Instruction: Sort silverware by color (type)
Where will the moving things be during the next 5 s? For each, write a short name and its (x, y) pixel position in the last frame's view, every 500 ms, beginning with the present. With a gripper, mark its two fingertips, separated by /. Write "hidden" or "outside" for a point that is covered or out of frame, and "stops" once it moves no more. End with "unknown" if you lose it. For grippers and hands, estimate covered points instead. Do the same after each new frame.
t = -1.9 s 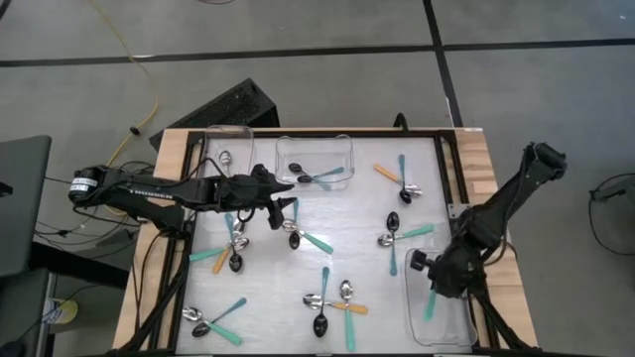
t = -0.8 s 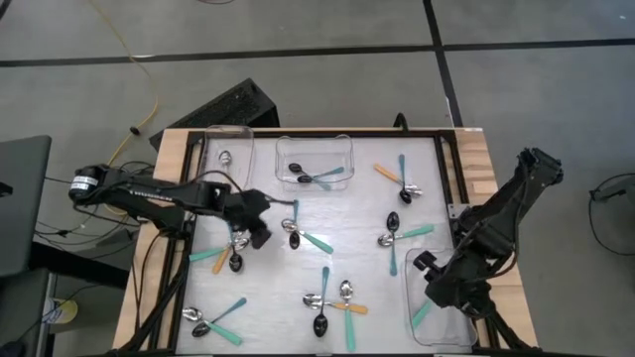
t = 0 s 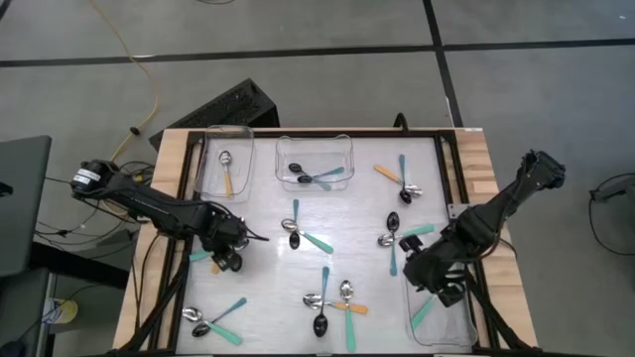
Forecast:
green-handled silver spoon: (218, 250) (218, 250) (224, 248) (263, 234) (307, 227) (357, 244) (365, 247) (374, 244) (413, 254) (439, 285) (436, 293)
blue-handled black spoon: (232, 243) (233, 244) (239, 247) (245, 269) (250, 287) stops
robot's left gripper: (219, 248)/(224, 256) (211, 248)/(215, 255) (223, 249)/(224, 251) (223, 227)/(225, 229) (313, 242)/(313, 245) (366, 254)/(366, 258) (369, 251)/(369, 255) (368, 240)/(368, 247) (342, 231)/(343, 245) stops
robot's right gripper: (417, 292)/(409, 281) (415, 290)/(407, 278) (415, 290)/(408, 279) (415, 290)/(408, 279) (411, 285)/(407, 273) (377, 268)/(376, 255) (362, 253)/(362, 240) (359, 245)/(359, 241) (410, 262)/(410, 259) (432, 284)/(434, 283) (429, 288)/(436, 283)

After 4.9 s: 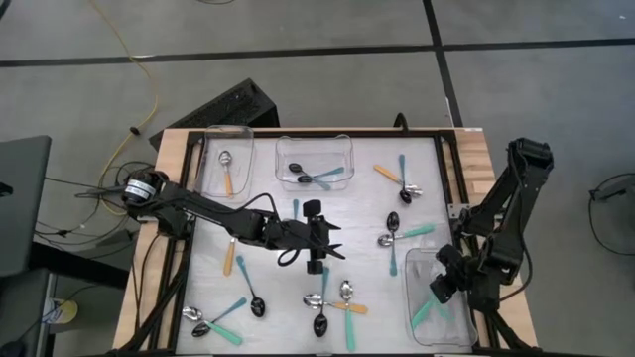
green-handled silver spoon: (439, 293) (426, 295) (421, 296) stops
blue-handled black spoon: (295, 224) hidden (295, 224) (295, 224) (295, 225) (295, 225) (295, 225) (301, 220) (310, 206) (306, 201) (320, 161)
green-handled silver spoon: hidden (308, 236) (308, 236) (307, 236) (307, 235) (307, 234) (307, 234) (314, 233) (319, 239) (322, 249) (322, 251)
robot's left gripper: (341, 228)/(342, 241) (323, 226)/(325, 239) (300, 207)/(307, 217) (296, 211)/(304, 216) (296, 208)/(305, 214) (290, 208)/(300, 213) (293, 212)/(302, 216) (308, 209)/(308, 209) (317, 191)/(317, 191) (309, 192)/(309, 192) (324, 155)/(324, 155)
robot's right gripper: (430, 289)/(436, 285) (428, 290)/(433, 283) (412, 275)/(415, 265) (416, 280)/(416, 268) (424, 274)/(424, 262) (430, 285)/(430, 273) (436, 293)/(434, 281) (437, 290)/(435, 278) (437, 289)/(435, 276) (437, 287)/(436, 274) (428, 280)/(428, 267)

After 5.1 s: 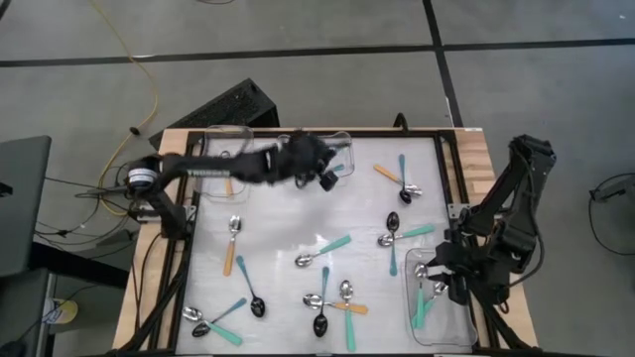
blue-handled black spoon: (323, 152) (310, 156) (312, 167) (315, 175) stops
yellow-handled silver spoon: (398, 180) (398, 180) (398, 180) (398, 180) (398, 180) (398, 180) (393, 178) (374, 160) (360, 160) (327, 181) (326, 180)
blue-handled black spoon: (404, 178) (404, 178) (404, 178) (404, 178) (404, 178) (404, 178) (401, 178) (401, 196) stops
robot's left gripper: (333, 149)/(333, 149) (320, 153)/(320, 154) (319, 151)/(320, 158) (296, 157)/(297, 166) (293, 164)/(295, 173) (289, 158)/(292, 171) (289, 158)/(292, 170) (288, 158)/(291, 170) (296, 171)/(298, 183) (322, 168)/(323, 180) (323, 164)/(324, 176)
robot's right gripper: (427, 278)/(426, 266) (418, 269)/(419, 257) (405, 249)/(409, 238) (389, 180)/(395, 171) (391, 176)/(396, 169) (394, 183)/(398, 176) (386, 179)/(387, 176) (371, 161)/(372, 159) (356, 161)/(357, 158) (325, 185)/(325, 182) (324, 181)/(324, 178)

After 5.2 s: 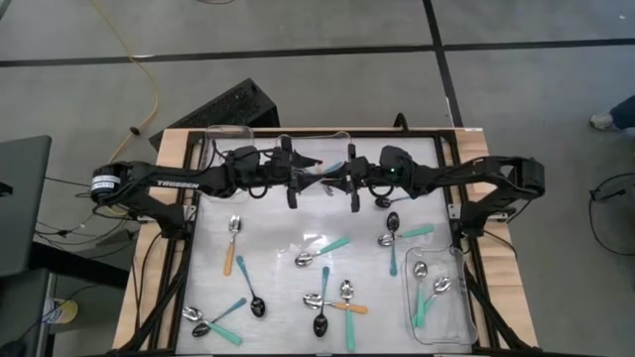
yellow-handled silver spoon: (323, 178) (295, 164) (266, 150) hidden (236, 171) stops
blue-handled black spoon: (402, 198) (402, 198) (402, 198) (402, 198) (402, 198) (402, 198) (402, 198) (402, 198) (402, 199) (399, 196) (379, 180)
robot's left gripper: (323, 164)/(324, 176) (323, 168)/(323, 172) (284, 139)/(286, 142) (248, 145)/(250, 147) (238, 145)/(246, 156) (235, 139)/(249, 154) (282, 178)/(285, 197) (288, 178)/(292, 197) stops
robot's right gripper: (321, 181)/(321, 177) (318, 179)/(318, 175) (327, 176)/(328, 160) (327, 188)/(327, 170) (330, 194)/(330, 176) (360, 203)/(362, 187) (388, 213)/(398, 203) (398, 204)/(405, 191) (401, 206)/(406, 192) (400, 201)/(400, 200) (378, 176)/(378, 176)

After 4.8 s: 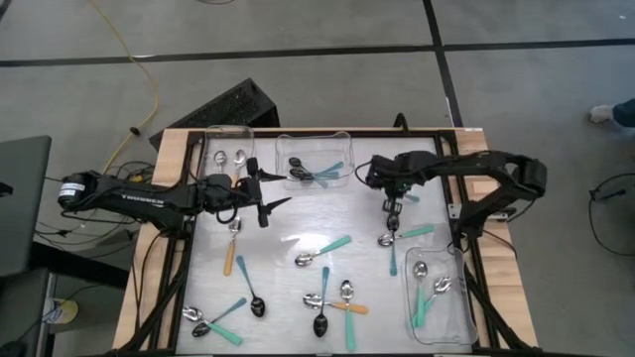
yellow-handled silver spoon: (232, 246) (232, 246) (232, 246) (232, 246) (232, 246) (232, 246) (232, 246) (233, 246) (241, 236) (250, 195) (230, 157)
blue-handled black spoon: (395, 191) (346, 156) (321, 155) (313, 162) (308, 168) stops
robot's left gripper: (288, 179)/(292, 197) (285, 175)/(290, 193) (284, 179)/(289, 197) (284, 181)/(288, 198) (271, 185)/(278, 200) (240, 228)/(253, 237) (225, 244)/(239, 252) (225, 241)/(237, 248) (240, 234)/(241, 235) (252, 184)/(253, 185) (226, 157)/(228, 157)
robot's right gripper: (391, 190)/(391, 189) (336, 153)/(337, 153) (317, 154)/(317, 153) (319, 154)/(320, 148) (347, 167)/(349, 157) (347, 177)/(348, 166) (346, 177)/(347, 166) (346, 179)/(346, 168) (346, 179)/(347, 169) (347, 180)/(348, 170) (348, 186)/(348, 176)

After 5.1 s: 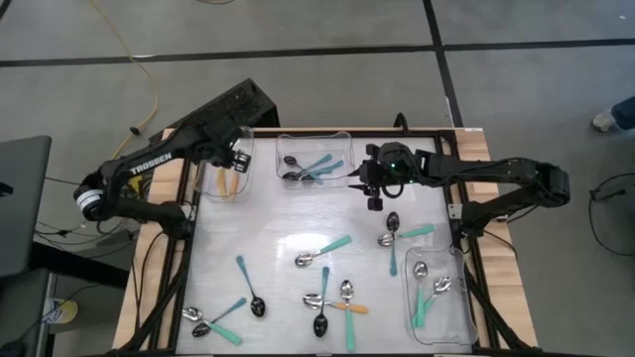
yellow-handled silver spoon: (227, 152) (228, 166) (228, 172) stops
green-handled silver spoon: (322, 251) (322, 251) (322, 251) (322, 251) (323, 251) (323, 252) (356, 257) (396, 264) (429, 274) (435, 290) (437, 292)
robot's left gripper: (226, 158)/(227, 158) (224, 163)/(230, 166) (238, 170)/(245, 175) (294, 211)/(295, 222) (287, 225)/(288, 235) (288, 228)/(288, 238) (288, 228)/(288, 238) (288, 229)/(288, 239) (288, 230)/(288, 240) (288, 232)/(288, 242) (281, 245)/(281, 254)
robot's right gripper: (348, 186)/(348, 176) (348, 186)/(348, 176) (347, 198)/(346, 188) (347, 243)/(343, 233) (326, 256)/(323, 247) (323, 255)/(320, 246) (328, 243)/(327, 240) (379, 240)/(380, 238) (422, 278)/(425, 277) (428, 285)/(436, 280) (420, 270)/(429, 259)

